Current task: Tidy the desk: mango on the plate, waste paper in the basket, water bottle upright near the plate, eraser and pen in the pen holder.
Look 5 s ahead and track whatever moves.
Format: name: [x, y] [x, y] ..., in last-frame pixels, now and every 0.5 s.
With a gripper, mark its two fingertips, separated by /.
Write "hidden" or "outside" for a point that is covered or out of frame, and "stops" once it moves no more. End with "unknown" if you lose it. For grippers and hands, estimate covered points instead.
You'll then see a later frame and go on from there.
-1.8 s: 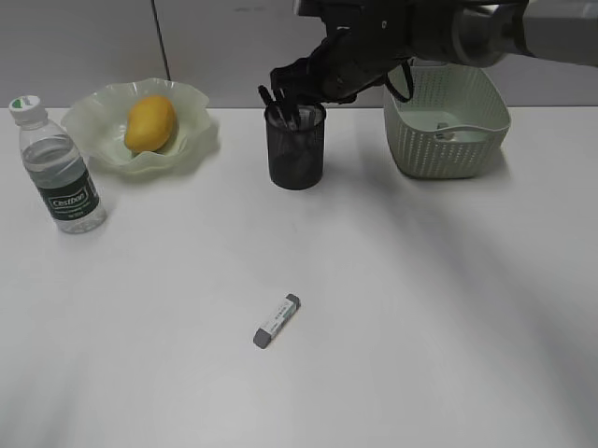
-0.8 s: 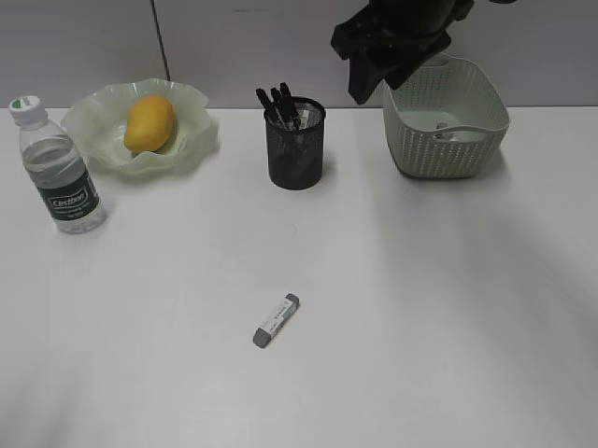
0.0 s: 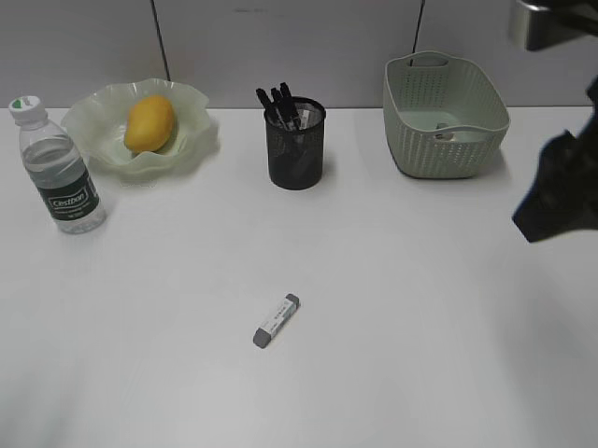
grey and white eraser: [277, 321] [277, 321] [277, 321] [277, 321] [277, 321] [277, 321] [277, 321] [277, 321] [277, 321] [276, 321] [275, 302]
robot's left gripper: outside outside outside outside outside [144, 186]/[179, 196] [251, 257]/[283, 277] [274, 278]/[305, 301] [272, 292]/[306, 316] [271, 301]/[298, 320] [277, 306]/[288, 313]
robot's right gripper: [521, 213]/[561, 193] outside outside stops

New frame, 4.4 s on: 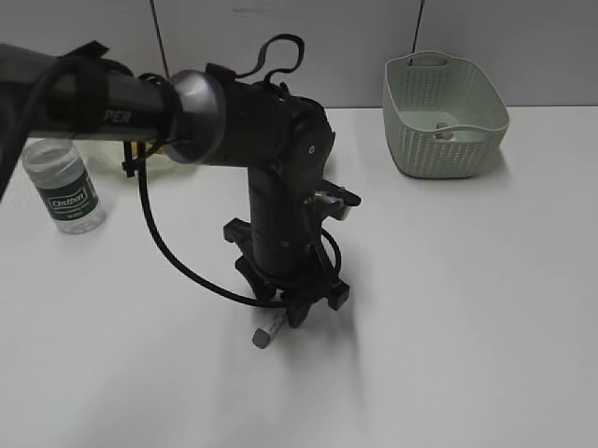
grey and white eraser: [277, 321] [273, 307] [291, 233] [310, 70] [296, 91] [302, 118] [305, 128] stops
robot's left gripper: [271, 299]/[299, 318] [278, 305]/[289, 313] [295, 225]/[307, 232] [310, 31]/[323, 34] [299, 71]/[310, 74] [292, 88]/[315, 95] [239, 68]/[278, 80] [200, 79]/[245, 94] [68, 141]/[116, 156] outside outside

